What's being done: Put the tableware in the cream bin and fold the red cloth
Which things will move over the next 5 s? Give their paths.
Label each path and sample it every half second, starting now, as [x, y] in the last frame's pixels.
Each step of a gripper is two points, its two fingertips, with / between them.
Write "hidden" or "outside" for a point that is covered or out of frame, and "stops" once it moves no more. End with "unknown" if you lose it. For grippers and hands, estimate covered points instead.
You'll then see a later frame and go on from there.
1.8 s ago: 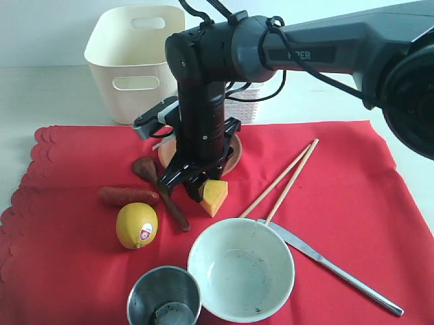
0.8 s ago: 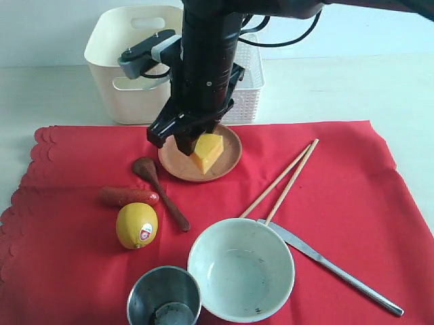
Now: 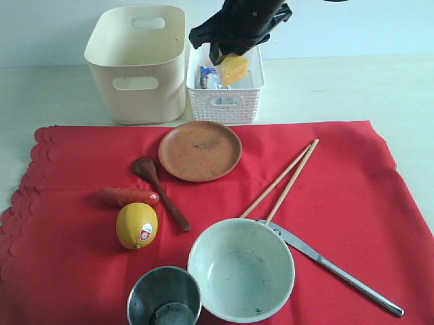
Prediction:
yellow cheese wedge: [233, 69] [237, 66] [233, 79] [240, 79] [241, 79] [241, 79] [241, 79] [241, 79] [241, 79] hidden hidden
robot's right gripper: [212, 60]/[234, 54] [219, 54]/[239, 52] [217, 66]/[236, 64] [213, 33]/[243, 31] [206, 35]/[235, 39] [134, 73]/[166, 70] [80, 115]/[117, 103] [69, 140]/[107, 122] [99, 197]/[144, 172] [115, 239]/[157, 213] [125, 245]/[160, 223]

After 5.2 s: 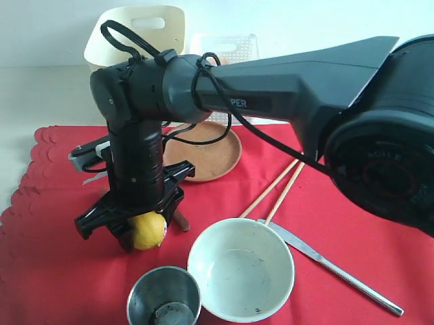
yellow lemon: [147, 228] [149, 153] [187, 76] [228, 45] [238, 56] [238, 77] [236, 86] stops
robot's right gripper: [127, 246]/[162, 224] [116, 190]/[152, 163] [157, 81]/[193, 63] [213, 40]/[247, 36] [221, 64]/[251, 65] [216, 70]/[253, 71] [224, 63]/[264, 63] [164, 103]/[204, 103] [93, 162]/[130, 139] [97, 188]/[109, 152] [108, 205]/[119, 172]

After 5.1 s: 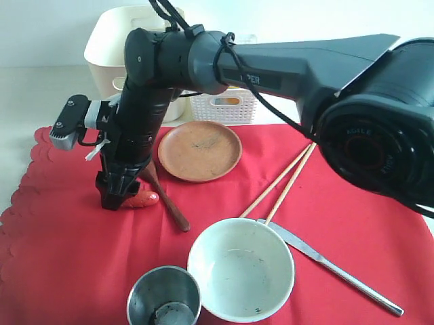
red sausage: [129, 197] [132, 192] [140, 127] [183, 62] [236, 37] [237, 55] [227, 76] stops
robot's right gripper: [111, 207]/[121, 175] [130, 203]/[137, 186] [104, 169]/[119, 155] [179, 57]/[197, 45] [227, 22]/[246, 18] [223, 47]/[240, 46] [214, 53]/[247, 49] [224, 57]/[260, 53] [210, 42]/[245, 40] [129, 88]/[167, 78] [142, 145]/[173, 131]

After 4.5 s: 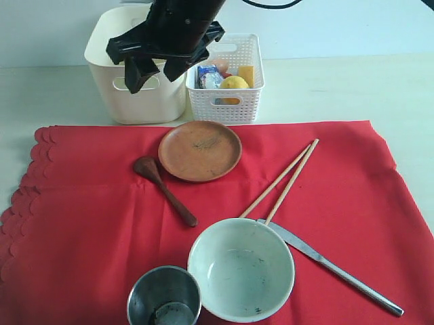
robot's right gripper: [129, 88]/[167, 78] [142, 145]/[173, 131] [162, 191]/[191, 176] [158, 201]/[185, 182] [160, 205]/[187, 187] [156, 199]/[184, 181] [160, 206]/[186, 189] [161, 62]/[194, 54] [165, 32]/[200, 29] [141, 141]/[172, 127] [159, 207]/[183, 188]

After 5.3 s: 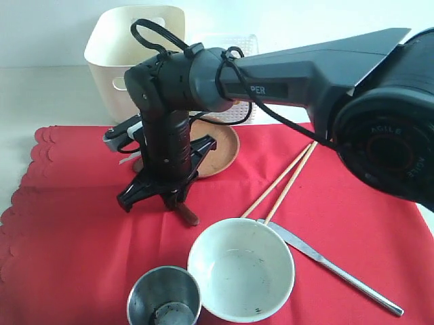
dark wooden spoon: [165, 189] [140, 109] [115, 29] [114, 22] [127, 53] [141, 79] stops
robot's right gripper: [170, 206]/[179, 199] [117, 92]/[126, 88] outside [112, 26]/[120, 24] [106, 38]/[134, 31] [125, 46]/[160, 42] [143, 66]/[176, 54] [166, 83]/[199, 67] [219, 100]/[250, 84] [244, 106]/[270, 109] [227, 130]/[249, 140]

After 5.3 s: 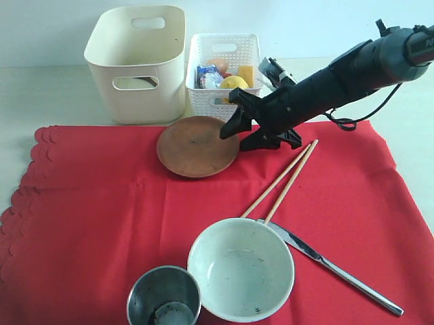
brown wooden plate: [198, 147] [191, 134] [179, 110] [174, 50] [163, 1] [145, 10] [146, 41] [137, 80] [136, 83] stops
robot's right gripper: [220, 135]/[240, 149] [228, 144]/[231, 146] [220, 119]/[223, 121] [215, 47]/[218, 50] outside outside/[182, 2] [178, 27]/[192, 37] [171, 35]/[190, 46] [222, 63]/[243, 62] [267, 133]/[289, 129] [315, 199]/[336, 189]

